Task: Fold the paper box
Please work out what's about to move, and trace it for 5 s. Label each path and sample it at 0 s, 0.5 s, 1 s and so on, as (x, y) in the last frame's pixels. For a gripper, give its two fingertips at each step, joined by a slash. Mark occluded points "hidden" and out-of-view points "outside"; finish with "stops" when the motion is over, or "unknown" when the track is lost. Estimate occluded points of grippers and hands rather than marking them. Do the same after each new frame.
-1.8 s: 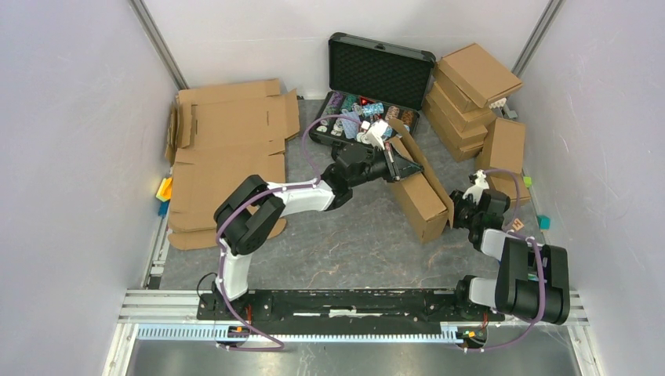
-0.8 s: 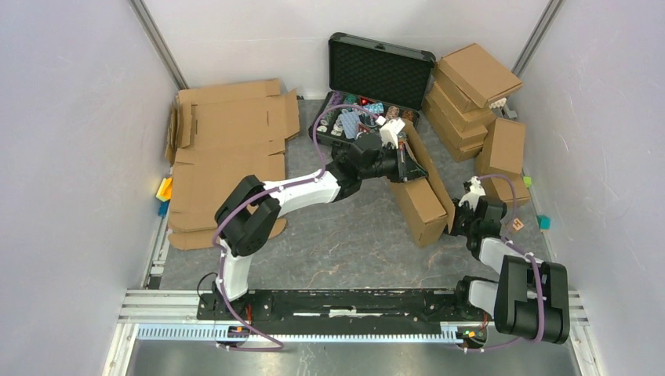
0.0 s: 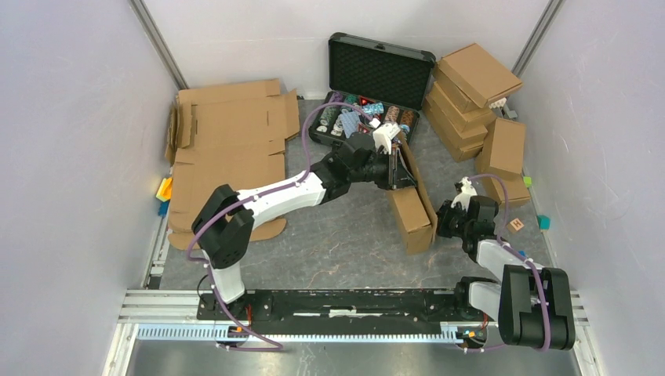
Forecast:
robot's left gripper: (415, 183)/(416, 183) (411, 187)/(415, 188) (423, 219)/(423, 219) (425, 228)/(425, 228) (421, 225)/(421, 225) (368, 173)/(368, 173) (376, 175)/(376, 175) (384, 172)/(384, 172) (386, 172)/(386, 172) (388, 173)/(388, 173) (396, 180)/(396, 180)
robot's right gripper: (424, 221)/(424, 221) (427, 220)/(427, 220) (426, 220)/(426, 220) (426, 219)/(426, 219) (430, 211)/(432, 211) (444, 180)/(463, 182) (410, 156)/(437, 149) (385, 176)/(415, 167) (398, 160)/(432, 151) (398, 174)/(429, 165) (398, 193)/(427, 183)

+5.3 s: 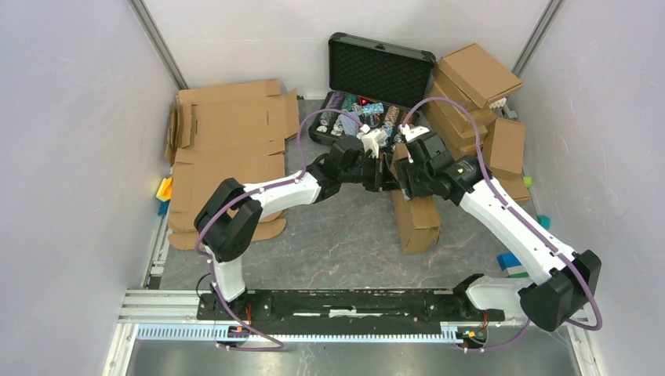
brown cardboard box: (415, 197) (393, 204) (370, 211) (367, 212) (368, 212) (368, 210) (368, 210) (369, 209) (370, 210) stops
robot's left gripper: (402, 187)/(402, 187) (353, 177)/(354, 177) (299, 181)/(318, 184) (297, 175)/(321, 186) (314, 175)/(318, 178) (318, 177)/(318, 177) (320, 177)/(320, 177) (320, 181)/(320, 181) (322, 182)/(322, 182) (322, 184)/(322, 184) (328, 187)/(328, 187)
robot's right gripper: (406, 192)/(427, 185) (391, 199)/(407, 187) (366, 211)/(371, 193) (370, 212)/(373, 192) (371, 211)/(374, 192) (372, 211)/(375, 191) (372, 213)/(375, 190) (372, 214)/(377, 188) (370, 218)/(376, 193) (369, 217)/(376, 192) (366, 216)/(377, 186)

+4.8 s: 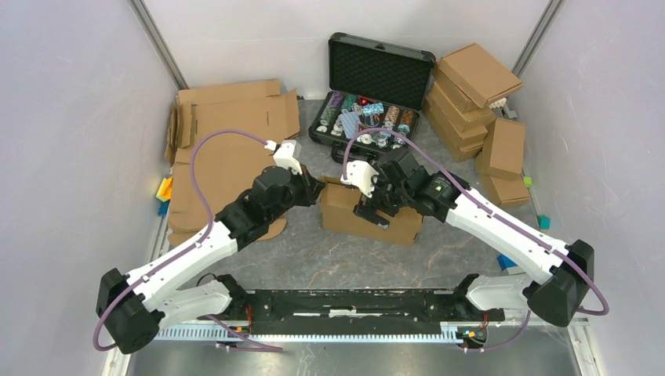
brown cardboard box: (372, 211) (377, 215) (373, 216) (375, 216) (375, 215) (376, 215) (378, 215) (381, 215) stops
robot's left gripper: (324, 184)/(324, 184) (330, 192)/(330, 192) (326, 192)/(326, 192) (326, 192)/(326, 192) (328, 192)/(328, 192) (329, 192)/(329, 192) (329, 193)/(329, 193) stops
robot's right gripper: (368, 218)/(377, 189) (372, 200)/(390, 171) (411, 211)/(440, 193) (424, 214)/(450, 206) (422, 211)/(442, 206) (428, 206)/(438, 204) (427, 208)/(431, 208) (432, 206)/(434, 206) (431, 210)/(434, 211) stops

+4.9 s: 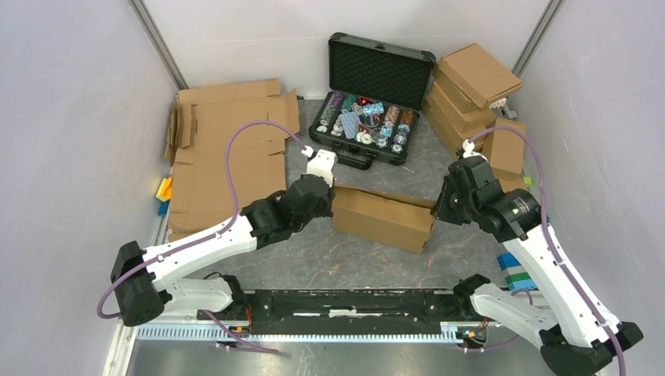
robot's right gripper: (432, 211)/(435, 211) (436, 217)/(437, 217) (441, 216)/(441, 216) (439, 218)/(446, 219) (446, 211)/(454, 212) (450, 212)/(451, 212) (446, 217)/(446, 217) (447, 217)/(447, 217) (439, 219)/(453, 221) (444, 220)/(446, 220) (445, 220)/(445, 220)

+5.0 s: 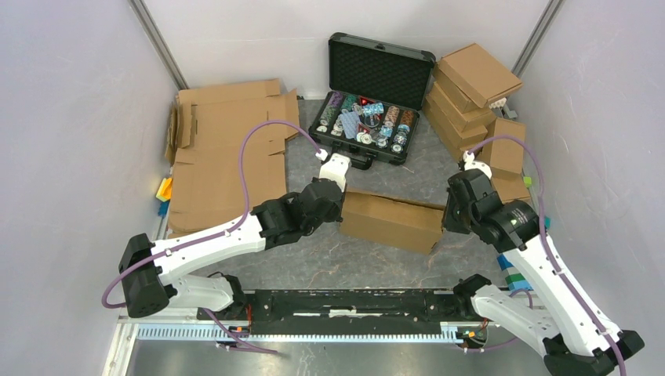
robot's left gripper: (342, 197)/(342, 197) (342, 198)/(342, 198) (343, 198)/(343, 198) (343, 198)/(343, 198) (343, 199)/(343, 199) (343, 199)/(343, 199) (338, 200)/(338, 200) (324, 203)/(339, 208) (317, 192)/(344, 211) (394, 171)/(412, 196) (412, 197)/(419, 211)
robot's right gripper: (445, 220)/(445, 220) (446, 216)/(454, 217) (449, 216)/(449, 216) (447, 216)/(450, 216) (447, 221)/(447, 221) (446, 221)/(446, 221) (438, 216)/(441, 216) (431, 212)/(450, 214) (417, 223)/(447, 219) (415, 242)/(441, 232) (414, 237)/(436, 229)

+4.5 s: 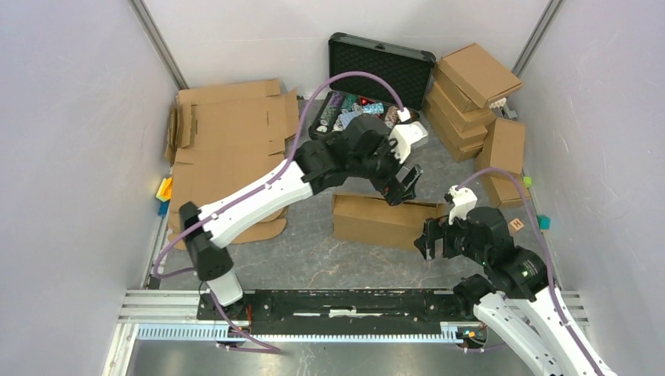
robot's left gripper: (397, 171)/(414, 196) (413, 199)/(419, 211) (417, 205)/(418, 207) (417, 211)/(418, 213) (411, 204)/(413, 208) (397, 194)/(410, 211) (400, 193)/(410, 222) (399, 196)/(405, 227) (396, 199)/(400, 227) (392, 198)/(397, 220) (386, 193)/(393, 213)
robot's right gripper: (415, 241)/(442, 232) (414, 236)/(436, 228) (410, 236)/(429, 229) (411, 234)/(429, 228) (410, 227)/(435, 219) (422, 217)/(447, 211) (435, 214)/(451, 212) (433, 212)/(443, 210) (432, 212)/(436, 212) (433, 209)/(434, 209) (427, 200)/(436, 198)

